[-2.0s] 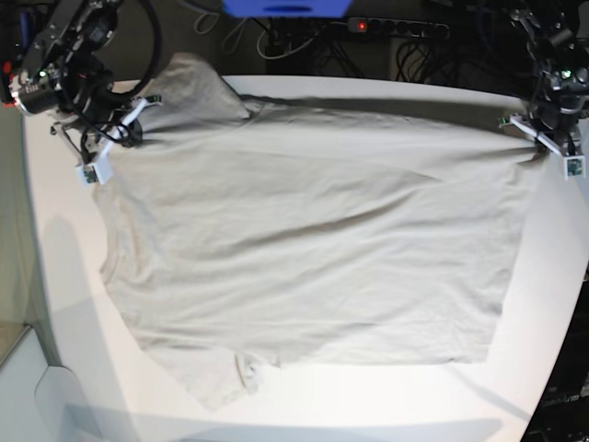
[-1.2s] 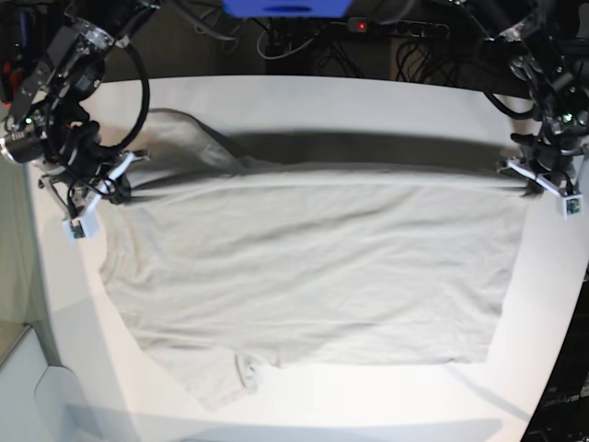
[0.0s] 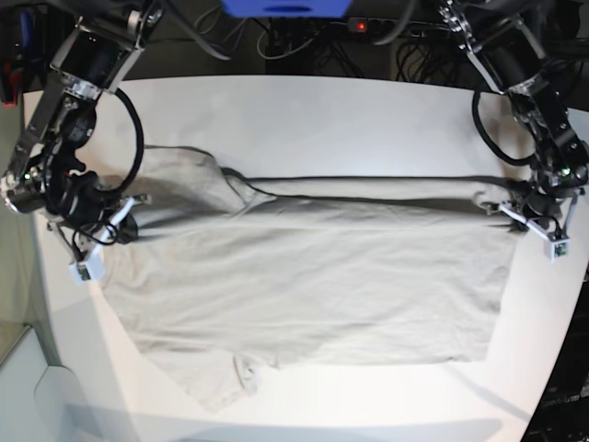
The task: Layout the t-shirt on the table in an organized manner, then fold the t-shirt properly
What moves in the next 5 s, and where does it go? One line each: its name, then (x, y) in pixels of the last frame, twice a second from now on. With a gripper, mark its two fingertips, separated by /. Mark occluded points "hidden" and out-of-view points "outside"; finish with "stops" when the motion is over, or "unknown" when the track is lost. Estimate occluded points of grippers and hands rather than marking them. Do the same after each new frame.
robot's left gripper: (520, 225)/(519, 225) (513, 236)/(511, 236) (514, 238)/(512, 238) (512, 231)/(504, 233) (536, 217)/(512, 226) (528, 208)/(504, 216) (518, 212)/(508, 216) (512, 213)/(511, 214) (513, 206)/(512, 206) stops
robot's right gripper: (136, 236)/(134, 236) (136, 234)/(134, 235) (137, 226)/(135, 227) (160, 222)/(135, 228) (150, 200)/(124, 208) (166, 154)/(139, 164) (176, 153)/(149, 161) (185, 152)/(172, 156) (171, 178)/(169, 179) (161, 279)/(159, 279) (178, 289)/(174, 290)

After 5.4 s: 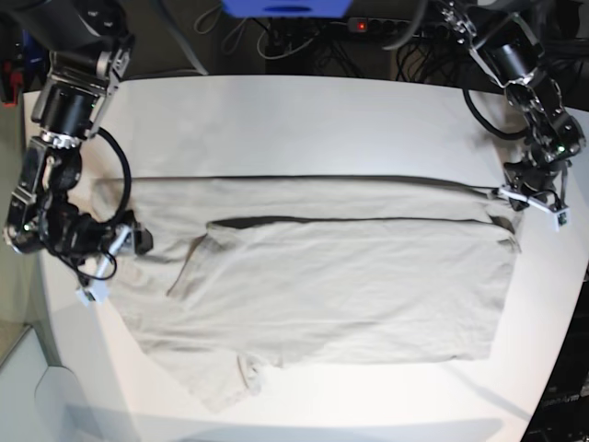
light grey t-shirt: (301, 274) (301, 274) (302, 267) (305, 202) (306, 197) stops
robot's left gripper: (514, 202)/(513, 202) (514, 202)/(513, 202) (518, 193)/(517, 193) (535, 136)/(533, 137) (533, 129)/(532, 129) (543, 114)/(522, 116) (562, 144)/(534, 147) (552, 230)/(516, 237) (542, 273)/(511, 285) (513, 280)/(484, 290) (513, 278)/(484, 288)
robot's right gripper: (153, 249)/(125, 255) (127, 194)/(100, 197) (114, 184)/(112, 184) (106, 127)/(103, 127) (115, 106)/(112, 107) (129, 88)/(106, 97) (79, 123)/(52, 129) (102, 245)/(74, 255) (137, 297)/(113, 301) (150, 278)/(126, 281) (161, 277)/(144, 279)

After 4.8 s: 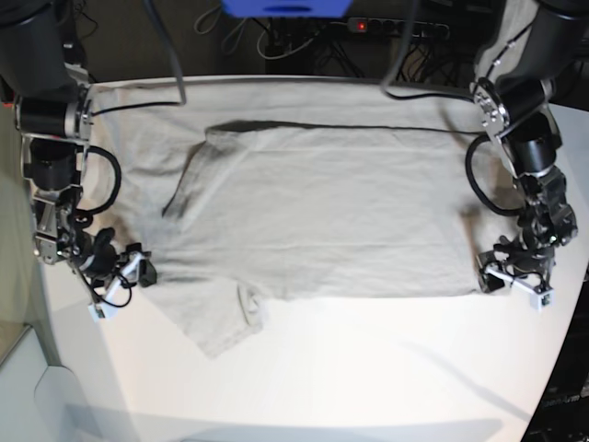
light grey t-shirt: (306, 194) (306, 194) (306, 194) (307, 188) (308, 181) (308, 163) (307, 147) (304, 139) (302, 136) stops
robot's left gripper: (512, 279)/(483, 289) (521, 263)/(493, 274) (511, 268)/(485, 277) (486, 273)/(484, 273) (503, 264)/(502, 264) (522, 249)/(520, 249) (534, 206)/(532, 206) (532, 175)/(530, 175) (523, 153)/(521, 153) (543, 153)/(512, 153) (561, 161)/(528, 161)
robot's right gripper: (157, 277)/(139, 280) (160, 277)/(144, 279) (160, 276)/(144, 278) (151, 275)/(149, 275) (134, 265)/(132, 266) (129, 232)/(126, 234) (122, 187)/(119, 189) (135, 143)/(132, 145) (147, 128)/(145, 130) (125, 118)/(101, 134) (120, 190)/(94, 205)

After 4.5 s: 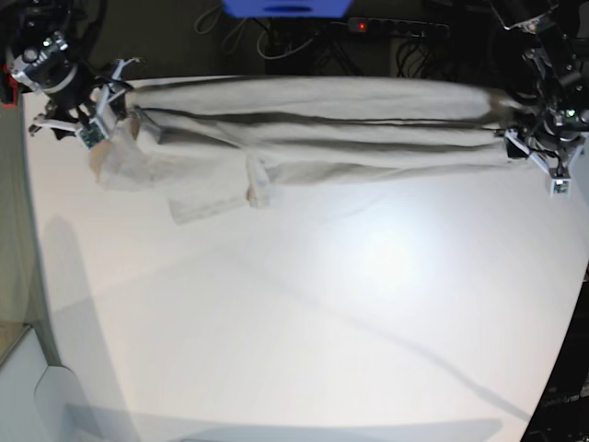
light grey t-shirt: (301, 135) (301, 135) (301, 135) (301, 135) (302, 134) (305, 131) (306, 131) (306, 131) (306, 131) (302, 131) (285, 132)
robot's left gripper: (543, 153)/(512, 153) (561, 161)/(528, 161) (560, 144)/(527, 146) (560, 144)/(528, 146) (559, 144)/(527, 146) (556, 144)/(525, 146) (552, 140)/(519, 144) (551, 143)/(514, 148) (523, 155)/(520, 156) (534, 174)/(530, 174) (421, 170)/(416, 169)
robot's right gripper: (125, 118)/(101, 134) (120, 190)/(94, 205) (173, 205)/(150, 219) (188, 204)/(178, 209) (159, 211)/(157, 212) (135, 141)/(134, 142) (145, 131)/(143, 132) stops

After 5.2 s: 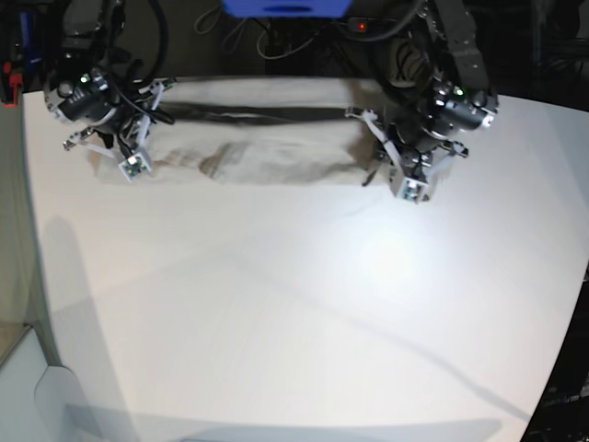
light grey t-shirt: (275, 132) (268, 132) (259, 132) (254, 132) (251, 132) stops
robot's left gripper: (383, 158)/(378, 156) (349, 161)/(345, 160) (297, 170)/(292, 170) (289, 175)/(284, 175) (282, 168)/(257, 166) (284, 198)/(269, 196) (373, 204)/(373, 204) (260, 172)/(259, 172) (299, 179)/(298, 179) (258, 128)/(257, 128) (265, 168)/(265, 168)
robot's right gripper: (145, 133)/(143, 134) (144, 136)/(143, 137) (159, 135)/(157, 135) (159, 135)/(158, 136) (158, 135)/(157, 136) (158, 135)/(156, 136) (160, 136)/(159, 137) (160, 142)/(159, 143) (158, 144)/(156, 144) (158, 144)/(157, 145) (156, 147)/(141, 156)

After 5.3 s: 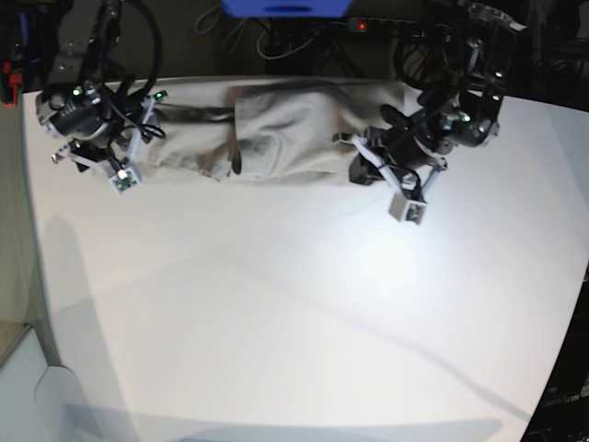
light grey t-shirt: (248, 132) (248, 132) (248, 132) (248, 132) (250, 132) (256, 133) (268, 135) (290, 137) (318, 139) (328, 140) (335, 141)
robot's left gripper: (351, 180)/(351, 180) (371, 164)/(371, 164) (371, 163)/(371, 163) (379, 161)/(379, 161) (392, 168)/(391, 168) (448, 150)/(448, 150) (407, 142)/(407, 142) (391, 147)/(391, 147) (385, 151)/(385, 151) (401, 150)/(400, 150) (470, 154)/(470, 154)
robot's right gripper: (148, 137)/(118, 153) (133, 135)/(102, 142) (146, 148)/(116, 153) (133, 136)/(106, 137) (143, 148)/(117, 147) (157, 148)/(154, 148) (161, 152)/(158, 153) (252, 166)/(248, 169) (324, 162)/(321, 165) (365, 155)/(363, 159) (378, 149)/(363, 171)

